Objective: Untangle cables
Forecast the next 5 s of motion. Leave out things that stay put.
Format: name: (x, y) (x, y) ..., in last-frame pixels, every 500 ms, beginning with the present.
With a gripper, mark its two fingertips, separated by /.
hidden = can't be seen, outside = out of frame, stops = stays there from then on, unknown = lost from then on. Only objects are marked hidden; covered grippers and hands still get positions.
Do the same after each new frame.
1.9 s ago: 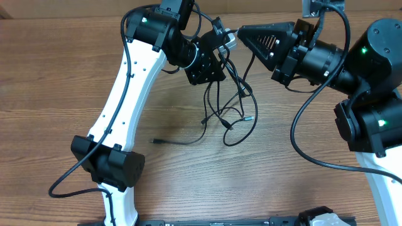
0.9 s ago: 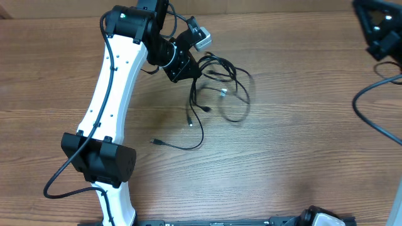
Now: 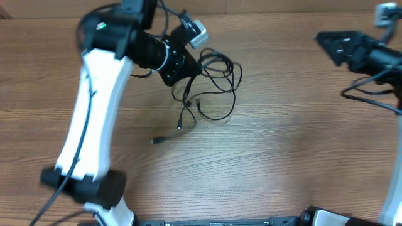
thick black cable: (202, 74) (196, 68) (195, 68) (210, 72) (214, 70) (211, 77) (209, 69) (210, 68) (196, 68) (317, 70) (355, 76)
thin cable with silver plugs: (212, 91) (214, 91) (201, 85) (217, 91) (226, 91) (237, 87) (264, 72) (298, 63) (336, 63) (355, 72) (341, 104)
thin black USB cable: (196, 97) (193, 91) (187, 93) (207, 105) (209, 99) (222, 93) (242, 78) (286, 56) (308, 45) (349, 53) (367, 71)
robot's left gripper: (200, 68)/(200, 68) (189, 59)/(189, 59) (192, 60)/(192, 60) (212, 66)/(212, 66) (217, 65)/(217, 65) (203, 62)/(204, 62) (188, 60)/(188, 60) (180, 59)/(180, 59) (156, 56)/(156, 56) (130, 53)/(130, 53) (118, 52)/(118, 52)
robot's right gripper: (310, 41)/(322, 43) (241, 73)/(252, 58) (227, 77)/(236, 56) (227, 71)/(234, 55) (232, 63)/(232, 63) (255, 57)/(255, 57) (296, 46)/(296, 46) (353, 38)/(353, 38) (400, 40)/(401, 40) outside outside

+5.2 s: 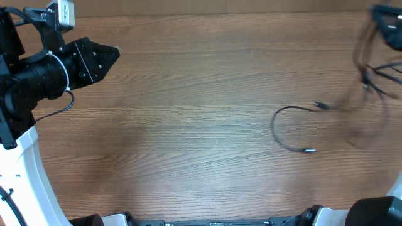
thick black cable: (371, 78) (328, 95) (286, 111) (267, 114) (267, 112) (267, 112) (267, 112) (268, 113) (258, 100) (239, 79) (224, 63)
thin cable with silver plugs: (336, 116) (318, 121) (299, 127) (293, 132) (292, 129) (292, 129) (292, 129) (292, 129) (284, 124) (269, 117) (257, 110)
thin black USB cable: (374, 78) (327, 99) (280, 120) (256, 128) (259, 124) (259, 124) (259, 124) (260, 125) (252, 116) (238, 100) (225, 89)
robot's left gripper: (118, 53)/(118, 53) (142, 64)/(143, 63) (183, 93)/(184, 93) (202, 104)/(204, 103) (206, 102)/(208, 102) (208, 104)/(211, 105) (210, 105)/(213, 106) stops
robot's right gripper: (364, 7)/(364, 7) (276, 27)/(276, 27) (272, 32)/(272, 32) (271, 29)/(271, 28) (280, 52)/(287, 49) (283, 60)/(306, 62) (247, 103)/(265, 98) (240, 126)/(250, 120) (242, 120)/(242, 120) (230, 73)/(230, 73) (223, 50)/(223, 50)

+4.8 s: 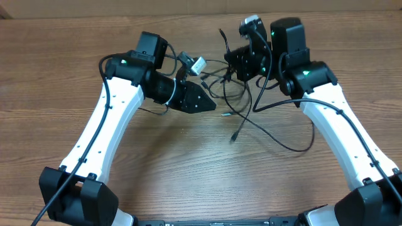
thick black cable: (227, 66) (219, 58) (219, 62) (218, 64) (221, 62) (224, 59) (225, 58) (219, 69) (206, 99) (201, 110) (198, 117)
thin cable with silver plugs: (261, 113) (251, 105) (249, 107) (250, 108) (250, 108) (250, 107) (250, 106) (252, 108) (256, 113) stops
thin black USB cable: (229, 91) (220, 87) (225, 93) (224, 95) (225, 92) (226, 91) (225, 94) (223, 96) (220, 97) (219, 101) (219, 104)
robot's left gripper: (211, 106)/(215, 107) (204, 105)/(210, 107) (192, 89)/(200, 91) (207, 86)/(215, 90) (207, 85)/(215, 89) (208, 80)/(217, 83) (211, 82)/(213, 83) (211, 85)/(211, 85) (210, 85)/(211, 86) (210, 81)/(211, 82) (196, 87)/(200, 90)
robot's right gripper: (227, 56)/(227, 56) (219, 48)/(219, 48) (218, 53)/(218, 53) (219, 52)/(219, 52) (227, 47)/(227, 47) (233, 40)/(233, 40) (222, 42)/(222, 42) (255, 31)/(255, 31) (273, 33)/(280, 38) (264, 54)/(275, 58) (253, 74)/(266, 76)

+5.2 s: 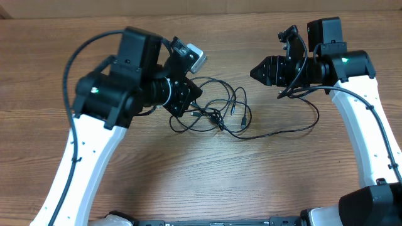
thick black cable: (198, 117) (198, 117) (199, 110) (202, 92) (200, 78) (195, 72) (192, 81) (188, 127) (187, 140) (187, 142) (189, 139)
thin cable with silver plugs: (258, 114) (258, 114) (256, 112) (253, 107) (251, 105) (251, 105) (248, 105) (243, 105) stops
thin black USB cable: (219, 104) (219, 104) (217, 103) (214, 100) (210, 101) (208, 102) (205, 104) (198, 109) stops
robot's left gripper: (196, 90)/(200, 92) (194, 107)/(203, 115) (200, 115)/(201, 115) (205, 86)/(205, 86) (203, 68)/(203, 68) (195, 49)/(195, 49) (189, 28)/(190, 29) (183, 30)/(186, 31) (181, 42)/(185, 45) (182, 44)/(187, 47) (183, 47)/(189, 51)
robot's right gripper: (253, 75)/(267, 76) (252, 80)/(267, 82) (250, 82)/(265, 83) (252, 87)/(261, 88) (228, 81)/(239, 81) (226, 96)/(240, 97) (215, 99)/(228, 102) (195, 107)/(210, 107) (204, 120)/(220, 121) (205, 145)/(211, 145) (196, 141)/(196, 141)

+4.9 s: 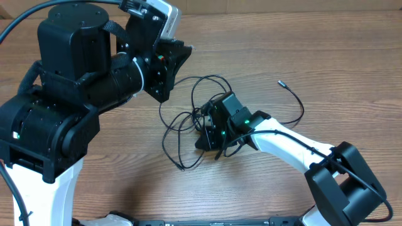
thick black cable: (187, 143) (202, 113) (216, 68) (229, 48) (232, 44) (242, 41) (280, 41) (295, 62) (227, 53) (211, 66) (209, 65)
thin cable with silver plugs: (242, 105) (242, 107) (247, 107) stops
thin black USB cable: (196, 110) (196, 109) (204, 104) stops
robot's left gripper: (183, 47)/(189, 50) (182, 55)/(187, 58) (188, 67)/(195, 72) (214, 83)/(221, 89) (222, 82)/(228, 88) (226, 85)/(226, 85) (223, 87)/(224, 87) (224, 78)/(224, 78) (219, 32)/(219, 32) (218, 26)/(219, 26) (211, 17)/(212, 17)
robot's right gripper: (198, 145)/(198, 145) (192, 97)/(192, 97) (218, 40)/(218, 40) (240, 8)/(240, 8) outside outside outside outside (313, 15)/(319, 27) (252, 50)/(268, 43) (232, 65)/(232, 45)

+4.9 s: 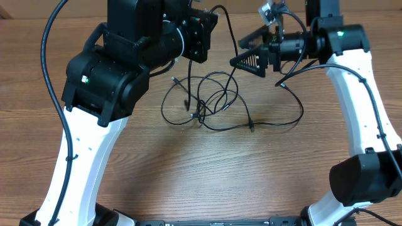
thick black cable: (210, 66) (208, 63) (210, 58) (210, 54) (215, 62) (248, 57) (334, 50) (400, 99) hidden (400, 152) (371, 141)
robot's left gripper: (212, 18)/(213, 18) (217, 16)/(217, 16) (224, 7)/(224, 7) outside (208, 3)/(212, 4) (195, 22)/(215, 25) (192, 39)/(209, 43) (197, 50)/(214, 54) (204, 55)/(220, 59) stops
robot's right gripper: (232, 63)/(237, 45) (210, 85)/(200, 60) (207, 87)/(196, 60) (201, 73)/(201, 72) (204, 70)/(204, 69) (255, 22)/(255, 22) outside outside outside outside (391, 94)/(384, 122)

